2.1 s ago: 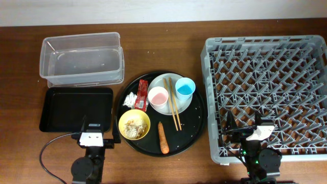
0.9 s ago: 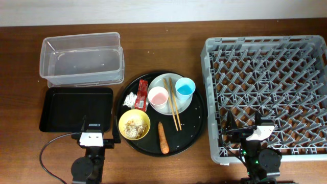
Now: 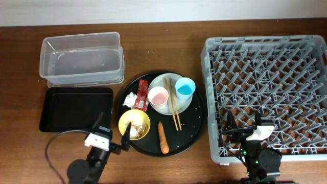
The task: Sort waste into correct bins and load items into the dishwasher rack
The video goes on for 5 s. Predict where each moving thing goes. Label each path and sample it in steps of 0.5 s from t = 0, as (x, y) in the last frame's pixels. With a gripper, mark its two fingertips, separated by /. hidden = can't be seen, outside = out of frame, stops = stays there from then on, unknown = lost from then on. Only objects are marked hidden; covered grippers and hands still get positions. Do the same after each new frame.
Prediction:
yellow bowl: (134, 125) (134, 125) (134, 125) (132, 120) (126, 107) (56, 104) (75, 95) (79, 94) (83, 94) (99, 102) (148, 122)
food scraps: (135, 129) (135, 129) (135, 129) hidden hidden hidden (73, 113) (77, 114) (81, 115) stops
pink cup: (158, 97) (158, 97) (158, 97) (158, 97) (158, 97) (158, 97) (158, 97) (158, 97) (158, 97) (161, 99) (173, 109)
robot's left gripper: (102, 113)/(129, 122) (136, 101)/(155, 104) (148, 126)/(156, 126) (149, 127)/(149, 127) (146, 117)/(146, 117) (65, 96)/(65, 96) (77, 91)/(77, 91) (81, 93)/(81, 93) (82, 93)/(82, 93) (98, 90)/(98, 90) (156, 123)/(156, 123)

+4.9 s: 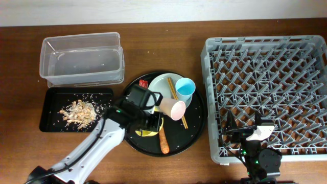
yellow bowl: (148, 122) hidden (144, 125) (143, 123) (141, 122) (140, 122) (141, 123) (143, 126) (151, 135) (154, 139) (154, 139)
carrot: (163, 138) (163, 138) hidden hidden hidden (87, 108) (82, 109) (78, 110) stops
robot's left gripper: (161, 121)/(161, 121) (154, 132)/(159, 133) (164, 139)/(179, 145) (156, 144)/(169, 144) (152, 118)/(157, 118) (73, 111)/(77, 108) (89, 105)/(94, 101) (135, 108)/(135, 108) (154, 121)/(154, 121) (123, 91)/(137, 90) (131, 98)/(131, 98)

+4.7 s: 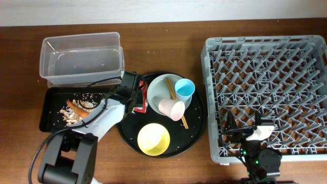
red wrapper: (141, 97) (141, 97) (141, 96) (143, 95) (144, 94) (145, 94) (115, 58) (97, 53) (98, 64) stops
robot's left gripper: (128, 96)/(136, 96) (126, 88)/(126, 88) (71, 66)/(94, 54) (130, 86)/(154, 92) (129, 103)/(151, 107) (138, 105)/(143, 106) (131, 78)/(131, 78) (89, 67)/(94, 66) (90, 63)/(101, 60) (110, 63)/(122, 63) (99, 73)/(99, 73)

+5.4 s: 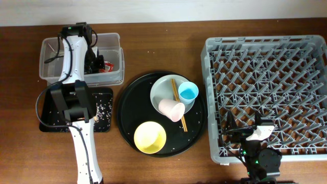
food scraps: (79, 114) (79, 114) (79, 114) (79, 116) (79, 119) stops
red wrapper: (100, 64) (100, 68) (101, 70) (100, 73) (100, 76) (99, 75) (98, 75) (98, 75) hidden (98, 75) (98, 75)
blue cup: (188, 93) (188, 93) (188, 93) (188, 93) (188, 93) (188, 93) (188, 93) (188, 93) (188, 93) (188, 88) (186, 79)
wooden chopstick: (178, 105) (178, 105) (178, 105) (178, 105) (178, 105) (178, 105) (178, 105) (178, 105) (178, 105) (181, 104) (186, 102)
wooden chopstick: (180, 105) (180, 105) (180, 105) (180, 105) (180, 105) (180, 105) (180, 105) (180, 105) (180, 105) (182, 103) (187, 100)
clear plastic bin: (82, 60) (82, 63) (82, 64) (82, 67) (82, 69) stops
black rectangular tray: (77, 109) (77, 109) (77, 109) (76, 112) (76, 114) stops
robot's left gripper: (100, 78)/(100, 78) (99, 83)/(99, 83) (99, 85)/(99, 85) (99, 88)/(99, 88) (90, 77)/(92, 77) (56, 47)/(56, 47) (57, 87)/(57, 87) (142, 35)/(150, 36) (146, 73)/(155, 75) (174, 99)/(186, 106) (162, 108)/(162, 108)
robot's right gripper: (230, 112)/(255, 112) (230, 112)/(255, 112) (230, 112)/(255, 112) (230, 112)/(255, 112) (230, 112)/(255, 112) (230, 112)/(255, 112) (230, 112)/(255, 112) (230, 112)/(255, 112) (236, 118)/(262, 118) (224, 116)/(249, 121) (223, 116)/(248, 121)

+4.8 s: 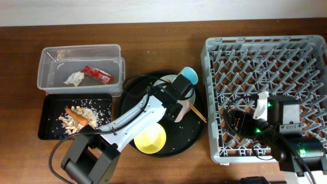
pink cup: (178, 110) (174, 104) hidden (170, 104) (169, 104) (170, 104) (166, 96) (183, 93) (191, 96) (192, 95) (188, 86)
blue cup: (188, 78) (182, 80) stops
robot's left gripper: (166, 108)/(168, 108) (143, 86)/(143, 86) (161, 103)/(180, 117) (167, 105)/(173, 111) (148, 91)/(166, 102) (163, 105)/(169, 114) (163, 103)/(163, 103) (174, 99)/(174, 99) (184, 100)/(184, 100) (183, 100)/(183, 100) (183, 92)/(182, 96)
robot's right gripper: (224, 116)/(249, 121) (209, 122)/(230, 114) (209, 120)/(230, 112) (217, 116)/(241, 109) (217, 120)/(241, 114) (218, 121)/(242, 114) (217, 121)/(241, 114) (188, 104)/(200, 97) (190, 101)/(204, 93) (192, 102)/(200, 98) (192, 91)/(201, 86)

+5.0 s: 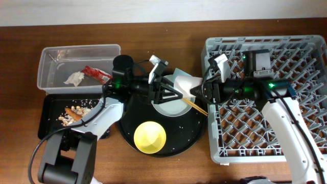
pink cup: (188, 86) (209, 90) (223, 92) stops
blue cup: (180, 80) (180, 80) (180, 80) (179, 83) (176, 85) (171, 84) (170, 86) hidden hidden hidden hidden
wooden chopstick: (184, 100) (184, 100) (184, 100) (182, 102) (180, 105) (179, 107) (179, 107) (179, 107) (179, 107) (179, 107) (177, 107)
wooden chopstick: (185, 98) (185, 98) (185, 98) (183, 100) (181, 102) (180, 103) (180, 103) (180, 103) (181, 104) (182, 106) (178, 105)
robot's left gripper: (183, 92)/(182, 96) (178, 92)/(177, 96) (178, 92)/(177, 97) (142, 96)/(149, 96) (141, 95)/(148, 96) (126, 89)/(133, 89) (124, 92)/(132, 91) (164, 85)/(178, 99) (161, 86)/(163, 88) (171, 75)/(182, 85) (165, 83)/(178, 93)
robot's right gripper: (192, 91)/(201, 86) (224, 77)/(239, 75) (219, 83)/(244, 81) (176, 78)/(191, 67) (169, 93)/(182, 83) (170, 88)/(188, 83) (143, 98)/(157, 93) (226, 79)/(245, 87) (228, 80)/(247, 88) (228, 82)/(247, 90) (228, 82)/(247, 91)

